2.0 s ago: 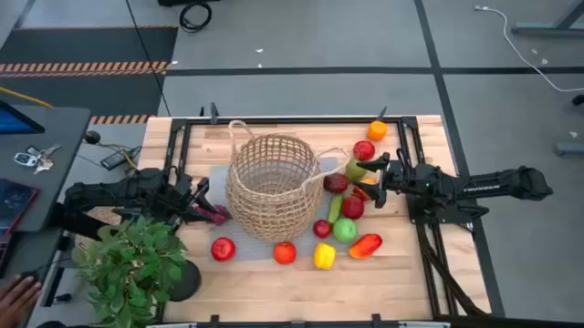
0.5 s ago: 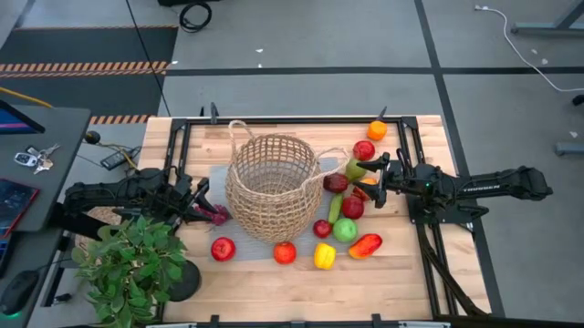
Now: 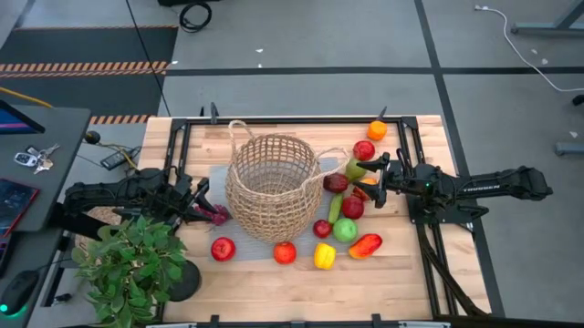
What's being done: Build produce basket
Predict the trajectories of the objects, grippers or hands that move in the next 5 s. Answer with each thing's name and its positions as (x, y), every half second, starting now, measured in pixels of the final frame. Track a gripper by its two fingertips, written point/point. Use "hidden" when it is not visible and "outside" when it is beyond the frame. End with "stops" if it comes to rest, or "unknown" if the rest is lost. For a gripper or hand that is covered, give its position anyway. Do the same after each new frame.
robot's left gripper: (218, 213)/(214, 219) (218, 207)/(214, 213) (228, 219)/(225, 225) (226, 226)/(224, 232) (226, 226)/(226, 233) (226, 237)/(225, 248) (230, 246)/(226, 263) (227, 247)/(221, 256) (225, 246)/(220, 252) (229, 249)/(224, 255) (229, 251)/(226, 255)

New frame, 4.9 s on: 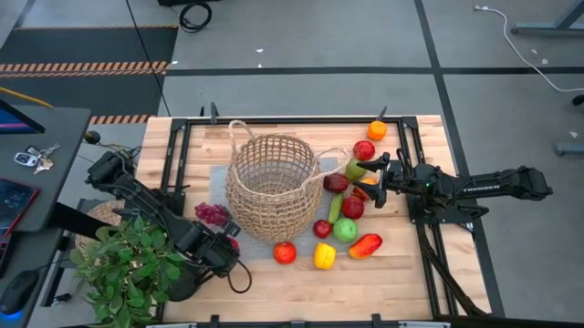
red pomegranate: (227, 248) (228, 248) (228, 248) (232, 243) (241, 231) (256, 202) (264, 168) (274, 141) (281, 133) stops
robot's left gripper: (229, 250)/(225, 254) (229, 252)/(227, 254) (230, 252)/(229, 253) (232, 247)/(232, 247) (243, 225)/(243, 225) (249, 196)/(249, 196) (255, 158)/(255, 158) (263, 136)/(263, 136) (272, 132)/(272, 132) stops

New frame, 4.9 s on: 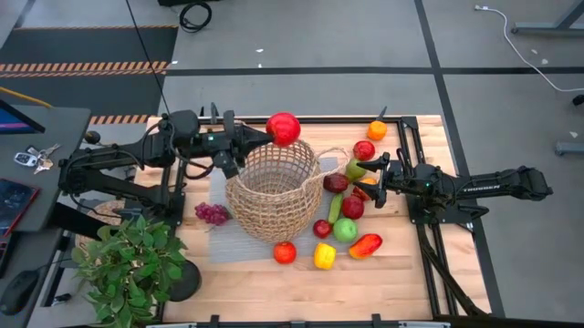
red pomegranate: (283, 129) (282, 127) (281, 148) (280, 162) (282, 157) (281, 147) (280, 145) (280, 152) (276, 171) (272, 186) (267, 198)
robot's left gripper: (273, 136)/(273, 136) (273, 133)/(273, 133) (273, 142)/(273, 143) (274, 152)/(274, 153) (273, 145)/(273, 146) (268, 131)/(268, 132) (268, 131)/(268, 132) (267, 141)/(267, 141) (269, 161)/(269, 162) (264, 178)/(264, 179) (263, 188)/(262, 189)

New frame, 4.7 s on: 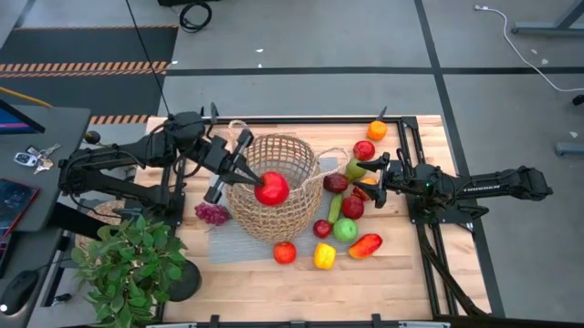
red pomegranate: (271, 189) (264, 204) (256, 219) (257, 220) (287, 173) (289, 159) (290, 148) (288, 144) (284, 145) (281, 148) (276, 146)
robot's left gripper: (264, 182)/(264, 182) (254, 203)/(254, 204) (244, 222)/(244, 222) (252, 215)/(252, 215) (287, 167)/(287, 168) (286, 153)/(287, 153) (286, 136)/(286, 137) (284, 133)/(284, 133) (282, 125)/(283, 125) (284, 140)/(285, 140) (278, 135)/(279, 135)

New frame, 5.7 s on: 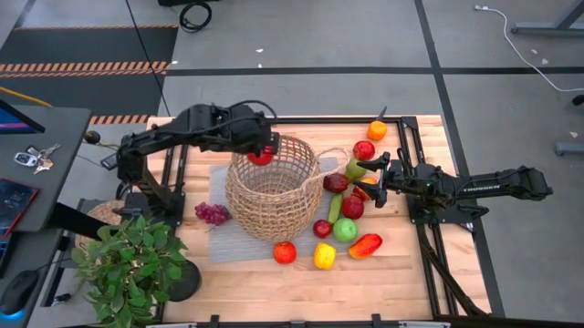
red pomegranate: (260, 152) (264, 165) (274, 167) (284, 168) (289, 170) stops
robot's left gripper: (259, 141)/(259, 141) (260, 153)/(261, 153) (268, 163)/(269, 162) (278, 160)/(278, 160) (289, 163)/(289, 162) (285, 179)/(285, 179) (283, 178)/(286, 178) (285, 165)/(292, 167) (272, 146)/(275, 148) (281, 171)/(281, 171) (296, 219)/(295, 220)

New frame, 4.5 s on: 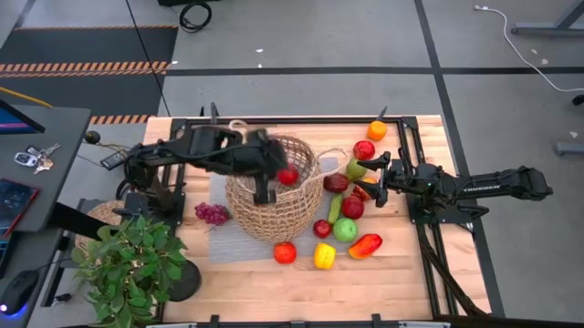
robot's left gripper: (281, 171)/(281, 171) (296, 219)/(295, 220) (292, 243)/(275, 254) (288, 267)/(267, 273) (295, 262)/(273, 268) (300, 251)/(278, 258) (292, 245)/(271, 250) (292, 240)/(272, 246) (290, 248)/(273, 262) (291, 248)/(277, 265) (291, 250)/(280, 270)

